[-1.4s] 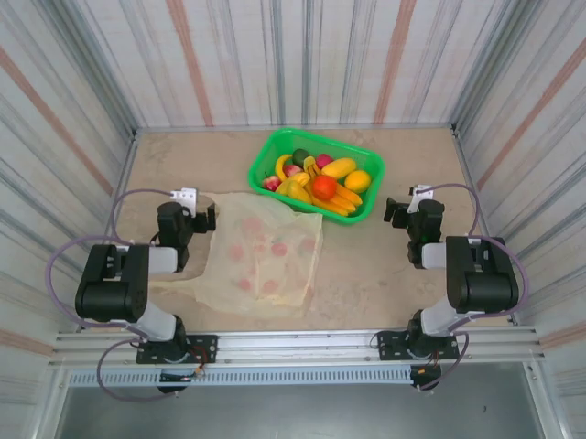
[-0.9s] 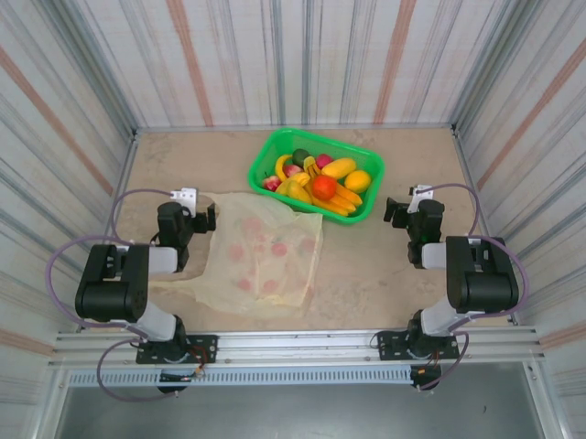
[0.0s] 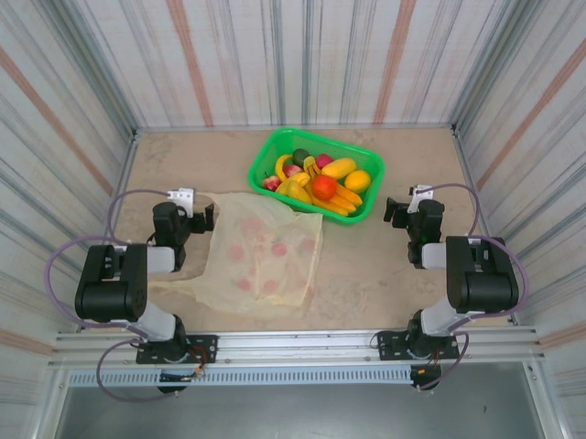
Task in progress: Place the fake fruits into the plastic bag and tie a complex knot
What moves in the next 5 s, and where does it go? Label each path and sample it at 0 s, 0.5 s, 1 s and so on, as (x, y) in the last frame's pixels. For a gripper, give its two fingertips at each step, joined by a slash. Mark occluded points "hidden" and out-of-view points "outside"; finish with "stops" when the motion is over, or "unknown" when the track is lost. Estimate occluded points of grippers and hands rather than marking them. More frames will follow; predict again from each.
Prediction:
translucent printed plastic bag: (256, 255) (256, 255) (256, 255) (256, 255) (256, 255) (256, 255) (256, 255) (255, 257) (277, 198) (292, 192) (307, 186)
green fruit basket: (316, 175) (316, 175) (316, 175) (316, 175) (314, 169) (312, 159) stops
fake orange: (324, 187) (324, 187) (324, 187) (324, 187) (325, 179) (326, 166) (326, 162) (326, 162) hidden hidden hidden
long yellow fake mango: (339, 168) (339, 168) (339, 168) (339, 168) (335, 161) (327, 149) (324, 147) (324, 147) hidden hidden hidden
yellow fake mango: (299, 193) (299, 193) (299, 193) (299, 193) (301, 187) (304, 179) hidden hidden hidden hidden hidden
slender yellow fake fruit: (292, 183) (292, 183) (292, 183) (292, 183) (292, 179) (293, 174) hidden (293, 170) hidden hidden hidden
robot's left gripper: (183, 204)/(212, 206) (182, 197)/(213, 200) (205, 173)/(242, 193) (195, 219)/(228, 225) (193, 234)/(227, 236) (175, 244)/(206, 230) (167, 246)/(197, 228) (162, 240)/(193, 222) (170, 213)/(198, 193) (180, 206)/(201, 183) (221, 217)/(232, 196)
robot's right gripper: (389, 199)/(418, 201) (384, 197)/(415, 197) (346, 173)/(386, 161) (321, 224)/(343, 216) (335, 228)/(345, 228) (321, 188)/(340, 188) (259, 213)/(282, 199) (267, 212)/(269, 210) (298, 170)/(299, 170) (327, 163)/(327, 163) (343, 166)/(343, 166)

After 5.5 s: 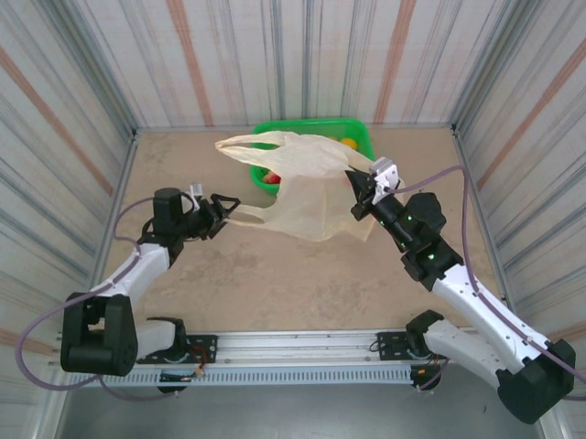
translucent printed plastic bag: (311, 186) (313, 187) (314, 185) (290, 182) (266, 180) (232, 192) (229, 200) stops
fake orange: hidden hidden hidden hidden (326, 162) (326, 162) (326, 163) (325, 164) (326, 164) (320, 172) (274, 223)
robot's left gripper: (229, 218)/(239, 202) (242, 208)/(247, 199) (242, 209)/(245, 205) (247, 211)/(247, 211) (197, 141)/(197, 141) (209, 164)/(209, 164) (220, 183)/(220, 183) stops
robot's right gripper: (347, 169)/(347, 169) (351, 172)/(351, 172) (355, 171)/(355, 171) (356, 170)/(356, 170) (342, 198)/(368, 182) (359, 143)/(379, 140) (314, 160)/(341, 163) (315, 155)/(341, 159) (316, 162)/(334, 166) (310, 161)/(329, 160) (271, 241)/(287, 232)

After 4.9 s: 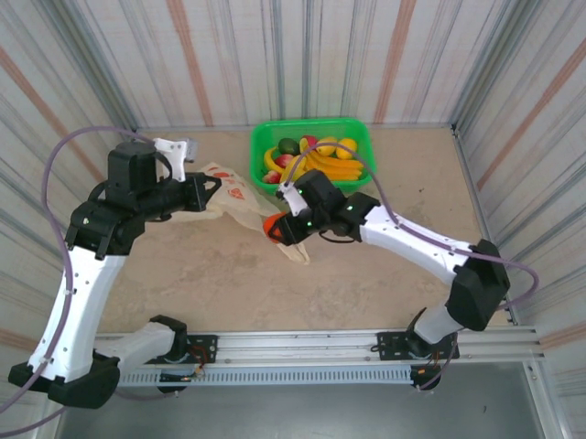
translucent printed plastic bag: (231, 201) (229, 207) (226, 214) (221, 216) (225, 217) (234, 220) (244, 224) (248, 225) stops
green fruit basket: (313, 155) (313, 155) (313, 155) (313, 155) (313, 155) (313, 155) (313, 155) (324, 163) (342, 176) (360, 190) (367, 195)
fake orange: (276, 226) (265, 212) (246, 210) (240, 216) (249, 222) (260, 226) (270, 231) (275, 233) stops
long yellow fake mango: (324, 147) (324, 147) (324, 147) (324, 147) (324, 147) (324, 147) (324, 147) (336, 156) (357, 170) (377, 184) (385, 190)
yellow fake mango: (304, 177) (304, 177) (304, 177) (304, 177) (304, 177) (304, 177) (304, 177) (314, 185) (330, 198) (346, 212) (353, 218)
slender yellow fake fruit: (293, 170) (293, 170) (293, 170) (293, 170) (293, 170) (293, 170) (293, 170) (303, 177) (319, 189) (336, 200) (342, 205)
robot's left gripper: (219, 183)/(219, 183) (220, 193)/(220, 193) (232, 200)/(232, 200) (237, 194)/(237, 194) (219, 184)/(219, 184) (232, 184)/(232, 184) (235, 184)/(235, 184) (239, 181)/(239, 181) stops
robot's right gripper: (271, 234)/(287, 224) (265, 231)/(281, 222) (238, 209)/(254, 201) (230, 201)/(254, 197) (278, 216)/(305, 212) (275, 225)/(301, 216) (279, 196)/(300, 188) (335, 155)/(346, 158) (361, 177)/(371, 179) (400, 215)/(412, 222) (402, 177)/(422, 192)

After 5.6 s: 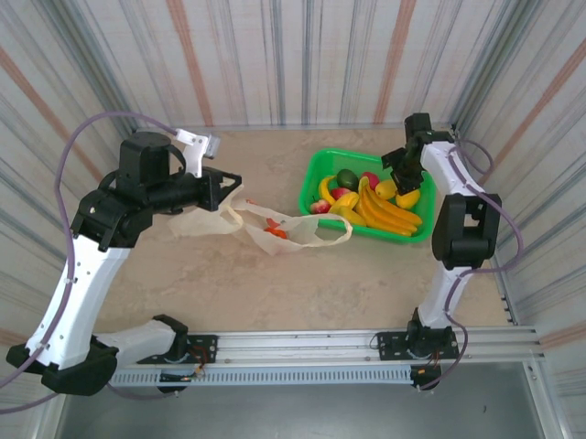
long yellow fake mango: (385, 190) (363, 180) (340, 169) (313, 180) (290, 213) (277, 225) (263, 224) (252, 224) stops
robot's right gripper: (385, 169)/(396, 191) (382, 181)/(389, 195) (381, 156)/(390, 168) (310, 206)/(317, 193) (297, 232)/(301, 217) (284, 233)/(287, 218) (256, 232)/(262, 203) (282, 198)/(299, 171) (348, 181)/(373, 183) (331, 211)/(358, 210) (341, 213)/(356, 212)

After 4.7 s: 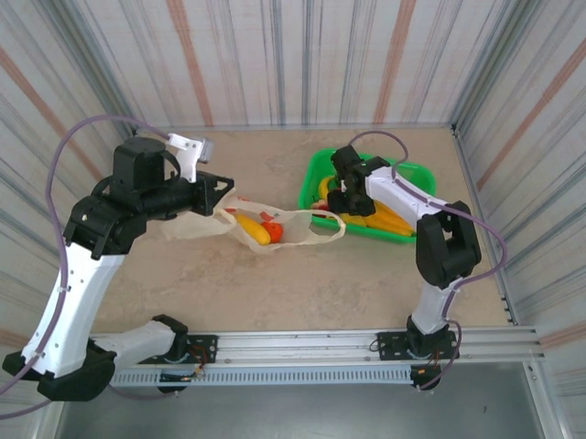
long yellow fake mango: (253, 228) (252, 230) (252, 230) (252, 231) (252, 232) (251, 234) (249, 239) stops
yellow fake mango: (353, 218) (360, 218) (375, 209) (324, 211) (272, 212) (231, 213) hidden (229, 227) stops
robot's right gripper: (333, 214)/(358, 212) (350, 210)/(361, 209) (373, 196)/(382, 197) (334, 161)/(341, 161) (285, 200)/(291, 199) (220, 213)/(230, 209) (224, 204)/(241, 198) (281, 194)/(294, 187) (346, 177)/(362, 186) (338, 193)/(355, 206) (335, 196)/(349, 206)

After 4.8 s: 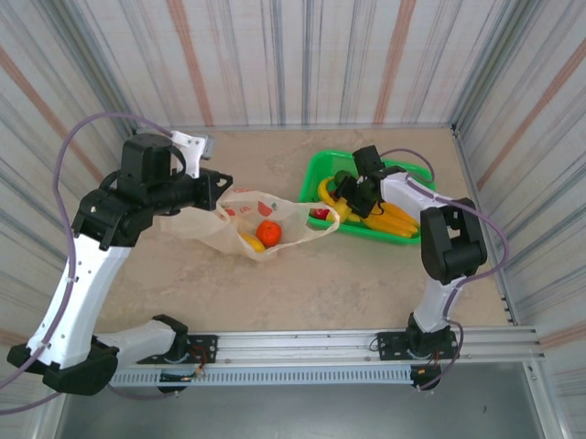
translucent printed plastic bag: (240, 224) (241, 222) (241, 222) (239, 222) (238, 222) (236, 222) (235, 223) (236, 231) (238, 241) (235, 246) (231, 252)
long yellow fake mango: (248, 241) (248, 241) (248, 241) (247, 242) (246, 243) (245, 244) (245, 245) (244, 252) (243, 261) stops
yellow fake mango: (229, 227) (229, 227) (229, 227) hidden hidden hidden hidden hidden (223, 241) hidden hidden
slender yellow fake fruit: (342, 209) (344, 207) (335, 166) (297, 178) (259, 191) (221, 204) (223, 214) (219, 230) (214, 247) hidden hidden
robot's left gripper: (231, 181)/(231, 181) (230, 179)/(230, 179) (230, 180)/(230, 180) (228, 180)/(228, 180) (226, 181)/(226, 181) (223, 183)/(223, 183) (224, 183)/(224, 183) (231, 198)/(231, 198) (235, 226)/(235, 226) (222, 250)/(222, 250) (234, 256)/(234, 256)
robot's right gripper: (335, 197)/(352, 210) (340, 194)/(350, 201) (331, 152)/(345, 151) (267, 199)/(280, 191) (232, 214)/(243, 206) (204, 211)/(224, 198) (227, 215)/(246, 199) (269, 207)/(285, 195) (326, 186)/(344, 183) (365, 184)/(386, 190) (352, 185)/(371, 189)

